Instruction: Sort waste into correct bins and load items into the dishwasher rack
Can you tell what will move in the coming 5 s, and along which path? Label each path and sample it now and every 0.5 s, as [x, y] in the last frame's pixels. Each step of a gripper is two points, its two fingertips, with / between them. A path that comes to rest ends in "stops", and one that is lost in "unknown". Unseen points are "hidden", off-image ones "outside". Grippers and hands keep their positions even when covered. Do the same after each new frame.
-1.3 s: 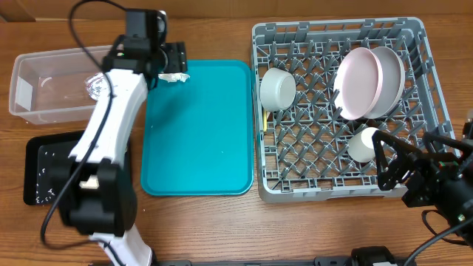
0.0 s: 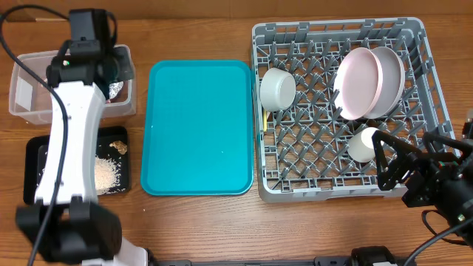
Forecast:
robot's left gripper: [112, 68]/[113, 67] [97, 97]/[128, 88] [64, 110]/[120, 100] [68, 105]/[122, 94] [78, 95]/[128, 83] [90, 89]/[135, 77] [100, 88]/[142, 76] [106, 88]/[147, 77] [82, 78]/[141, 81] [96, 156]/[144, 152] [113, 156]/[156, 154]
robot's right gripper: [374, 133]/[423, 135] [374, 133]/[423, 135] [374, 133]/[423, 135] [374, 133]/[423, 135] [366, 104]/[418, 96] [325, 152]/[364, 142] [328, 154]/[365, 147] stops

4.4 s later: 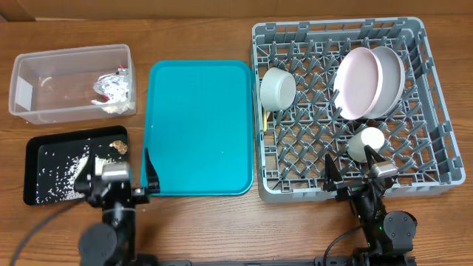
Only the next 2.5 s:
robot's left gripper: [96, 150]/[145, 148] [113, 154]/[156, 152] [113, 158]/[155, 155] stops

